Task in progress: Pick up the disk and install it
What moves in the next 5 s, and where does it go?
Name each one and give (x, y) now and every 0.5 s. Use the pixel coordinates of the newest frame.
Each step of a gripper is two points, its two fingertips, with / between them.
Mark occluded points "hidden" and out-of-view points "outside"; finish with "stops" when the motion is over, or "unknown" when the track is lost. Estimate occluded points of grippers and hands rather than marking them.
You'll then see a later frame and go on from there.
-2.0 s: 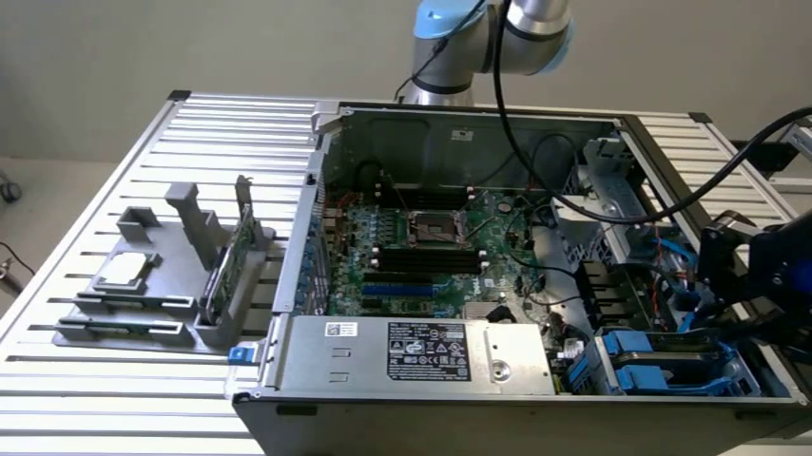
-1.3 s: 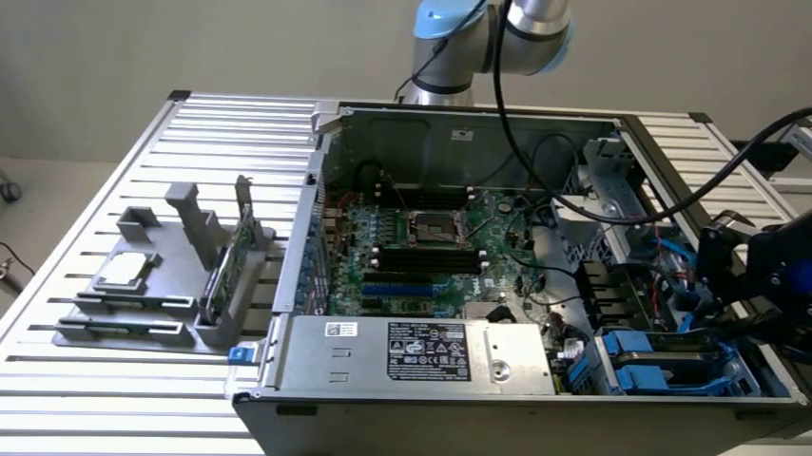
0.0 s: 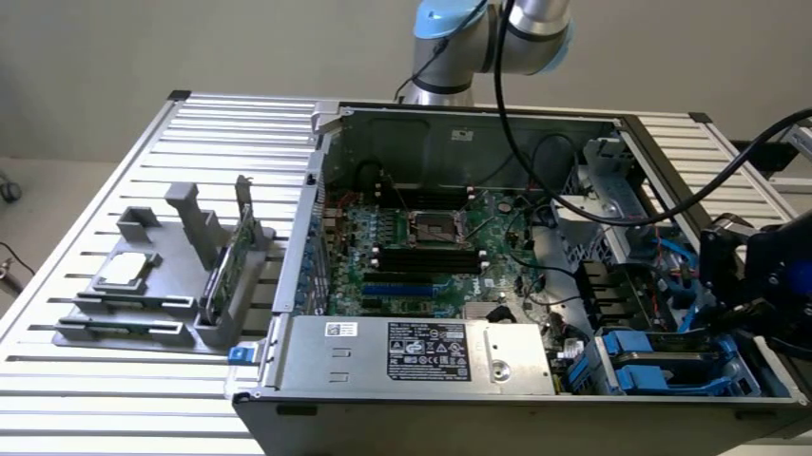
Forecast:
gripper: (715, 331)/(703, 319) (710, 326)/(703, 319) (704, 321)/(697, 314) (693, 320)/(686, 313) (686, 317)/(680, 310) (687, 316)/(681, 308) (689, 315)/(682, 307) (687, 315)/(680, 308) (684, 316)/(678, 309) stops

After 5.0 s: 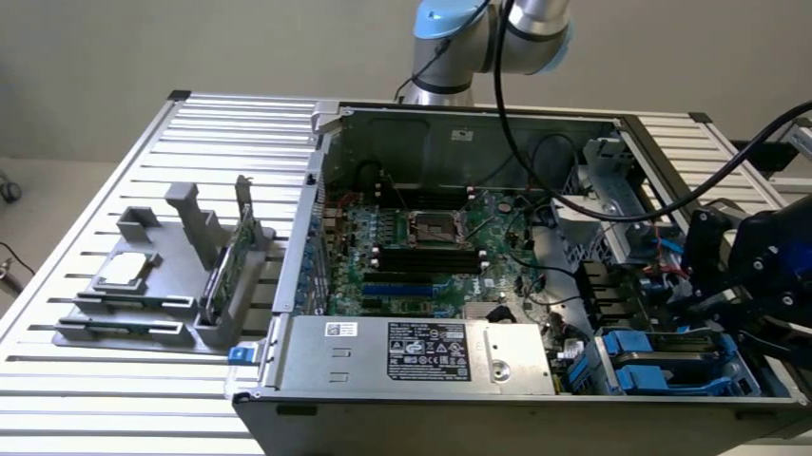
gripper: (682, 323)/(676, 315) (683, 326)/(677, 318) (684, 329)/(679, 321) (686, 331)/(680, 323) (687, 333)/(682, 325) (689, 337)/(684, 328) (693, 343)/(688, 334) stops

